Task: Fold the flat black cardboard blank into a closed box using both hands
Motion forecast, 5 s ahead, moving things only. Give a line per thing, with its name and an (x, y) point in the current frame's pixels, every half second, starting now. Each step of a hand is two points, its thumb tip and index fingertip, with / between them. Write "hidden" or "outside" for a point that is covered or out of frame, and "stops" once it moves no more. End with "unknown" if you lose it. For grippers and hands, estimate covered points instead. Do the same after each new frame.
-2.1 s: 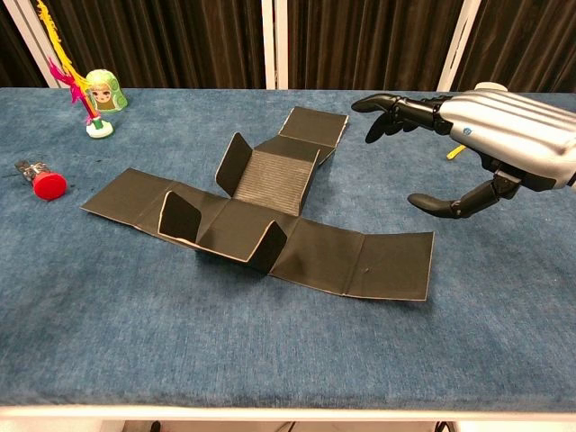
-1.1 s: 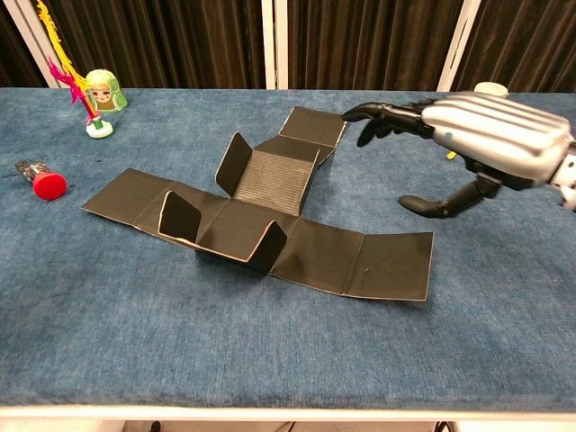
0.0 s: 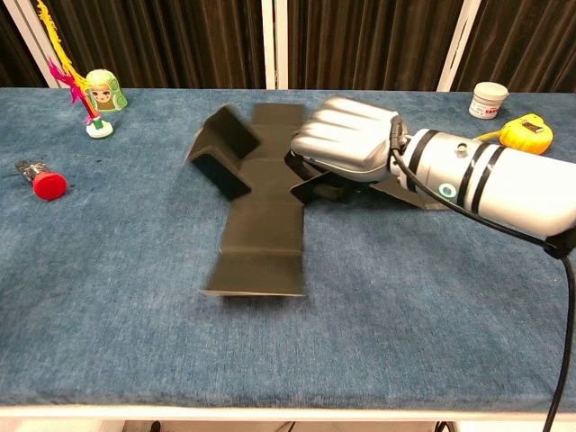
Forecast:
black cardboard box: (290, 187) (313, 191) (317, 191) (317, 191) (317, 191) (314, 193) (301, 203) (300, 199) (298, 195) (301, 190) (299, 188)
left robot hand: outside outside outside outside outside outside (110, 205)/(145, 110) (193, 207)/(216, 115) (237, 202)/(250, 117) (243, 202)/(254, 130) (249, 214)/(256, 146)
right robot hand: (315, 191)/(289, 162) (363, 195)/(320, 157) (462, 193)/(414, 100) (445, 203)/(411, 134) (421, 200)/(394, 143) (407, 202)/(384, 148) (387, 197)/(358, 141) (384, 187)/(348, 127) (378, 167)/(326, 108) (369, 157)/(300, 105) (353, 154)/(274, 109)

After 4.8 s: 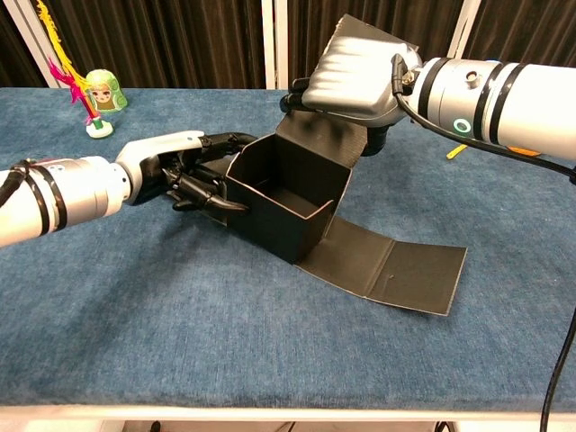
black cardboard box: (303, 189) (292, 187) (286, 187) (278, 189) (257, 169) (196, 97) (159, 43) (195, 67) (211, 102) (214, 126) (226, 161)
left robot hand: (247, 209)/(258, 141) (254, 221)/(252, 154) (252, 224)/(242, 162) (245, 221)/(232, 161) (220, 192)/(205, 138) (157, 109)/(136, 79) (120, 42)/(96, 32) (158, 80)/(141, 67) (179, 125)/(164, 89) (188, 158)/(174, 105) (198, 195)/(191, 128)
right robot hand: (360, 153)/(284, 107) (342, 155)/(260, 112) (334, 161)/(252, 110) (346, 171)/(269, 111) (373, 160)/(310, 79) (431, 136)/(390, 33) (454, 153)/(427, 49) (348, 125)/(317, 17) (311, 109)/(278, 0) (283, 129)/(242, 42) (295, 182)/(257, 129)

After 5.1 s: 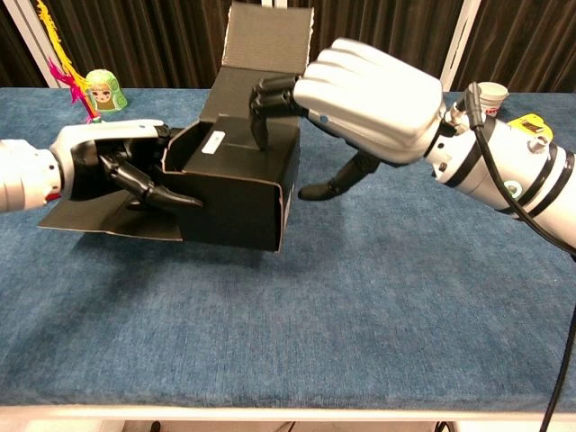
black cardboard box: (229, 169) (247, 198) (247, 202) (248, 204) (248, 207) (252, 205) (253, 200) (253, 199) stops
left robot hand: (201, 203)/(195, 133) (228, 245)/(229, 170) (231, 242)/(230, 171) (240, 234)/(232, 171) (240, 231)/(232, 175) (240, 222)/(234, 172) (241, 229)/(239, 170) stops
right robot hand: (300, 193)/(262, 149) (311, 221)/(274, 186) (304, 226)/(268, 193) (304, 232)/(267, 200) (309, 245)/(268, 210) (321, 249)/(275, 220) (316, 241)/(272, 209) (330, 242)/(282, 203) (333, 247)/(294, 216) (328, 245)/(297, 220) (331, 242)/(293, 215)

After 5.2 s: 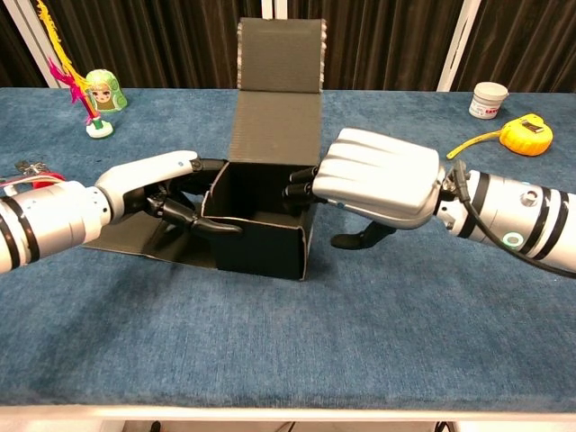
black cardboard box: (255, 194) (264, 192) (271, 192) (272, 192) (260, 192) (243, 174) (256, 112) (278, 77) (291, 113) (276, 146) (278, 174)
left robot hand: (240, 230)/(238, 166) (235, 226)/(239, 158) (198, 187)/(210, 119) (159, 150)/(175, 82) (137, 132)/(154, 66) (120, 127)/(139, 62) (116, 182)/(136, 124) (134, 215)/(154, 156) (161, 128)/(189, 52) (205, 160)/(251, 97) (219, 206)/(269, 154)
right robot hand: (332, 241)/(292, 212) (364, 228)/(280, 136) (407, 235)/(360, 122) (367, 255)/(363, 150) (289, 260)/(313, 171) (260, 231)/(293, 152) (270, 156)/(309, 108) (297, 118)/(336, 86) (309, 163)/(342, 116) (292, 200)/(323, 134) (298, 227)/(317, 151)

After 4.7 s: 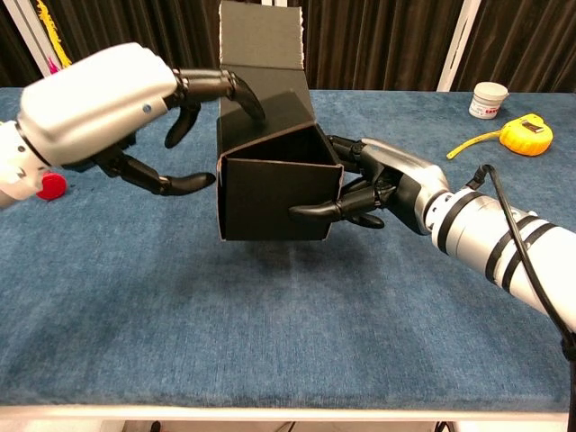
black cardboard box: (275, 159) (280, 185) (287, 193) (297, 195) (299, 196) (297, 188) (300, 155) (308, 150) (310, 158) stops
left robot hand: (214, 178)/(263, 118) (222, 224)/(273, 178) (225, 250)/(275, 211) (226, 260)/(274, 220) (225, 264)/(271, 226) (225, 255)/(269, 215) (208, 238)/(268, 181) (172, 201)/(231, 106) (159, 203)/(193, 75) (190, 200)/(206, 111) (243, 215)/(256, 141)
right robot hand: (290, 212)/(317, 139) (303, 237)/(317, 159) (315, 250)/(322, 166) (324, 258)/(329, 171) (329, 260)/(333, 173) (326, 252)/(334, 165) (324, 218)/(339, 139) (326, 205)/(340, 130) (334, 227)/(347, 144) (394, 201)/(404, 112) (460, 86)/(455, 2)

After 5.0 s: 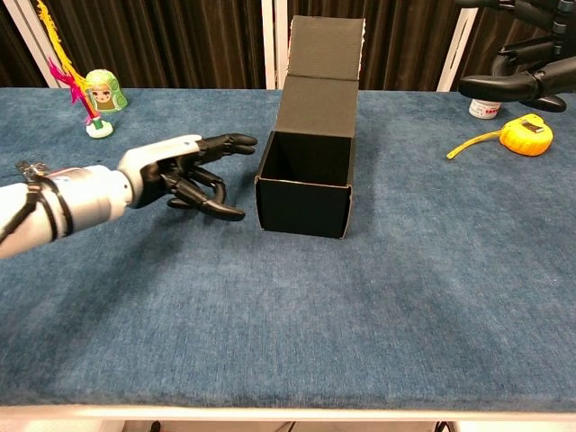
black cardboard box: (310, 158) (320, 159) (320, 150) (305, 131) (292, 156) (278, 181) (257, 184) (256, 185) stops
left robot hand: (243, 215)/(256, 141) (277, 210)/(278, 145) (291, 199)/(284, 139) (270, 187)/(264, 116) (255, 206)/(252, 129) (244, 211)/(240, 147) (229, 216)/(232, 139) (212, 221)/(224, 138) (148, 228)/(192, 135) (111, 187)/(151, 84) (85, 166)/(121, 55)
right robot hand: (460, 86)/(455, 2) (459, 104)/(456, 22) (456, 127)/(453, 63) (409, 132)/(411, 99) (295, 87)/(320, 43) (260, 127)/(266, 47) (262, 180)/(250, 89) (265, 176)/(256, 90) (266, 186)/(249, 109) (278, 195)/(264, 147) (279, 189)/(268, 158)

